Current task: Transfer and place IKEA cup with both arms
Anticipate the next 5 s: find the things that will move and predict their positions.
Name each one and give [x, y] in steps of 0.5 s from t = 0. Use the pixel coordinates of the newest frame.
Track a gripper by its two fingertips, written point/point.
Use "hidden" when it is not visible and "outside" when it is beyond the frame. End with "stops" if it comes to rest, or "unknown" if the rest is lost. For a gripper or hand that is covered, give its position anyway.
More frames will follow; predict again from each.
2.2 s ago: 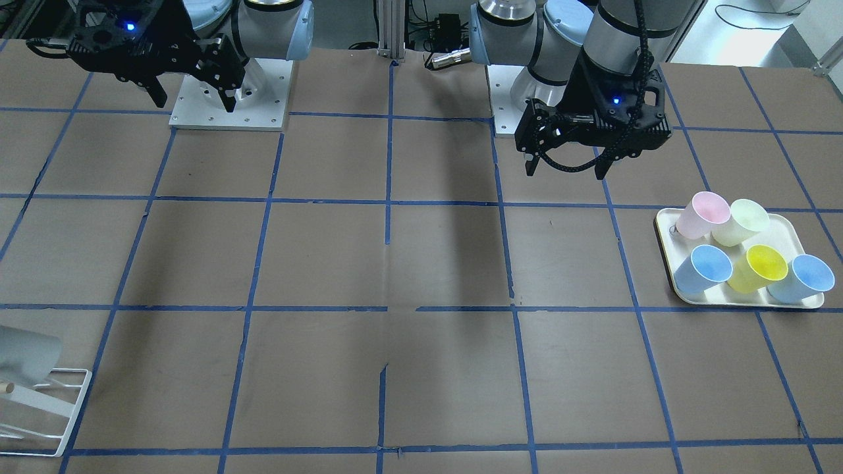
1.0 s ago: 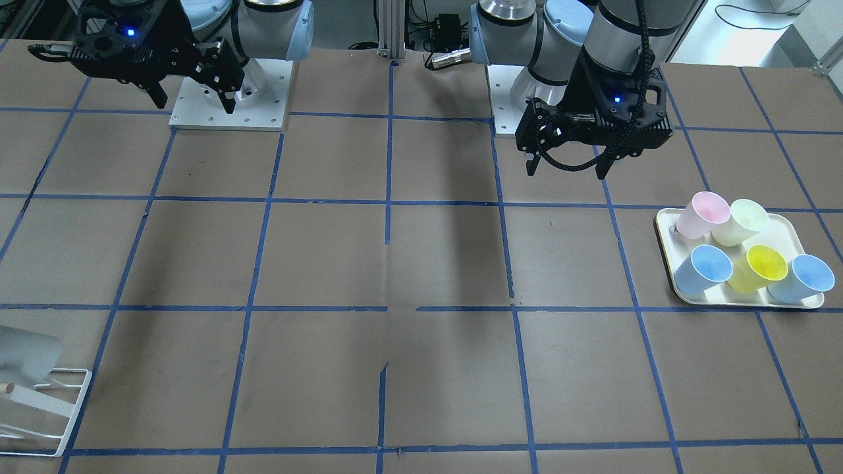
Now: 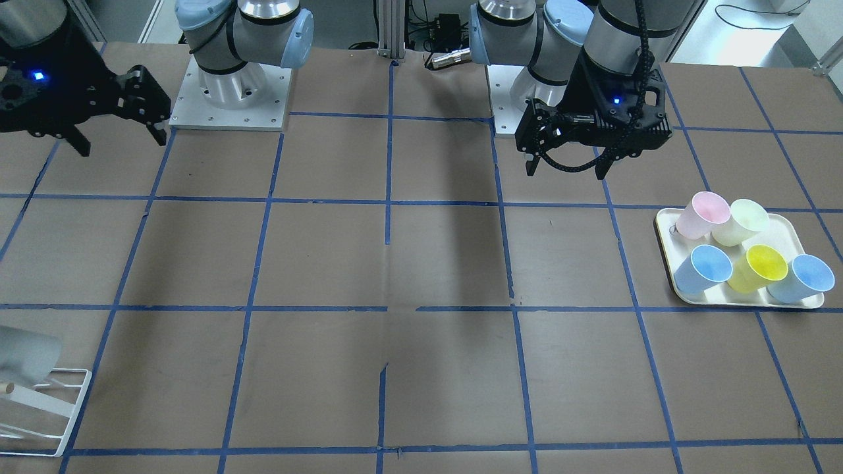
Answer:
robot's right gripper: [164, 141]/[94, 150] [94, 186]/[21, 207] [53, 236]/outside [28, 272]/outside [17, 297]/outside [19, 309]/outside [26, 317]/outside [31, 319]/outside [35, 322]/outside [36, 324]/outside [33, 329]/outside

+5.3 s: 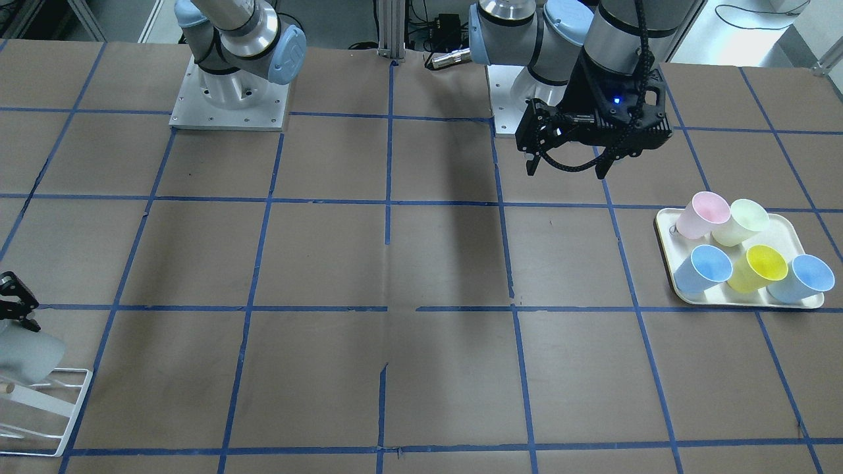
pale grey cup: [28, 354] [16, 339] [9, 323] [96, 273] [183, 223] [259, 186] [303, 188] [337, 187] [365, 186] [390, 184] [391, 185]
robot's left gripper: [596, 176]/[533, 172] [596, 176]/[533, 172] [593, 175]/[530, 171] [582, 176]/[524, 168] [564, 179]/[521, 163] [529, 183]/[506, 153] [486, 172]/[479, 134] [461, 171]/[457, 125] [429, 188]/[419, 140] [411, 199]/[399, 154] [404, 193]/[392, 156]
robot's right gripper: [32, 329]/outside [15, 323]/outside outside [37, 215]/outside [165, 185]/[135, 230] [258, 148]/[245, 200] [306, 156]/[301, 204] [330, 164]/[325, 209] [362, 164]/[358, 207] [385, 154]/[380, 197] [388, 154]/[383, 196]

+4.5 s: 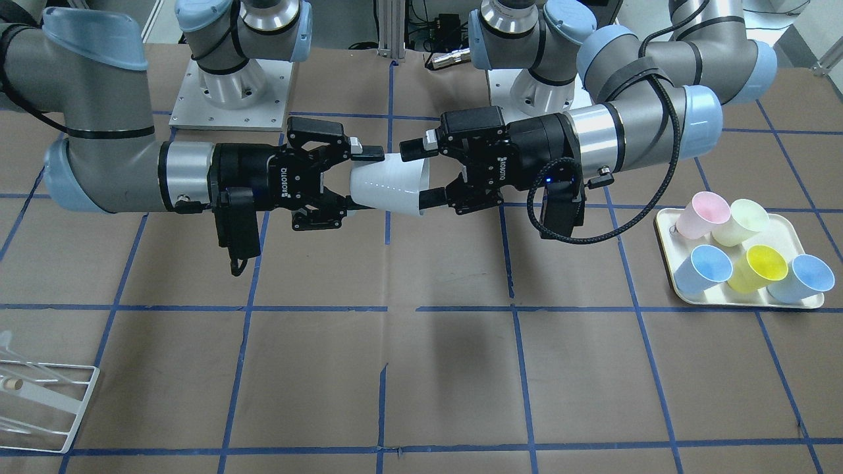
pale grey cup: [390, 184] [391, 185] [392, 185] [395, 187] [404, 191] [413, 195] [446, 200] [509, 204] [593, 201] [684, 194] [759, 191]
robot's left gripper: [412, 199]/[400, 154] [406, 194]/[393, 154] [393, 182]/[387, 167] [391, 175]/[390, 173] [393, 174]/[393, 172] [398, 177]/[397, 175] [433, 198]/[431, 196] [488, 200]/[486, 199] [580, 190]/[577, 189] [680, 186]/[678, 185] [741, 175]/[739, 173]
robot's right gripper: [384, 154]/[379, 197] [388, 154]/[383, 196] [388, 154]/[382, 196] [388, 153]/[382, 194] [380, 150]/[373, 204] [353, 158]/[346, 208] [326, 151]/[318, 196] [323, 120]/[305, 159] [285, 137]/[244, 154] [239, 145]/[184, 139] [237, 168]/[176, 154]

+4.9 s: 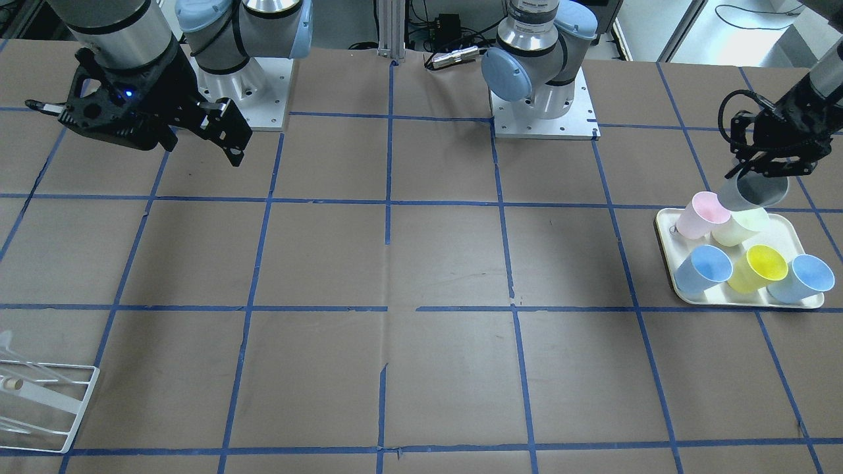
pale grey cup: [753, 190] [775, 195] [797, 200] [811, 206] [798, 218] [784, 229] stops
robot's left gripper: [730, 179]/[728, 177] [778, 170]/[775, 168] [795, 181]/[794, 179] [799, 198]/[797, 196] [785, 217]/[783, 216] [777, 225]/[772, 221] [801, 228]/[768, 201] [813, 210]/[777, 176] [801, 192]/[764, 154] [744, 173]/[703, 134] [669, 157]/[622, 121]
robot's right gripper: [236, 161]/[176, 148] [240, 177]/[181, 164] [237, 172]/[178, 159] [241, 150]/[182, 137] [244, 141]/[185, 130] [244, 142]/[185, 132] [244, 143]/[185, 132] [244, 143]/[185, 132] [248, 142]/[189, 132] [252, 142]/[193, 133] [241, 143]/[182, 132]

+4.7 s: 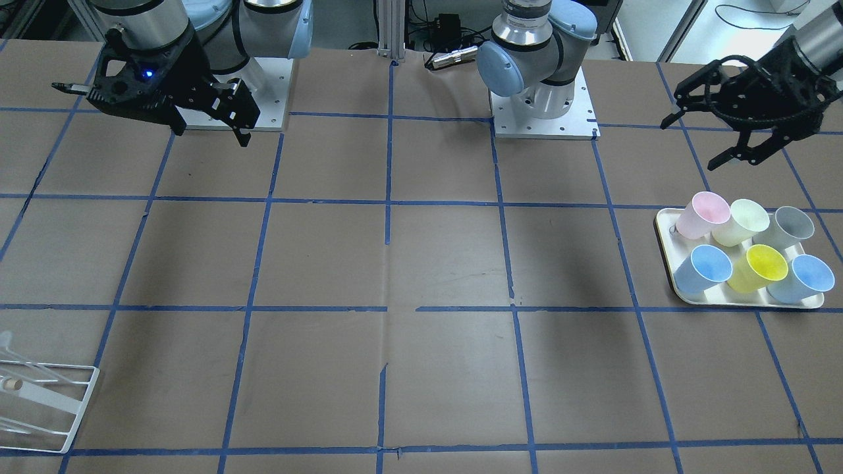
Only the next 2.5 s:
robot's left gripper: [706, 166]/[663, 128] [640, 154]/[590, 120] [594, 167]/[538, 142] [567, 170]/[508, 161] [578, 157]/[520, 160] [578, 144]/[519, 147]

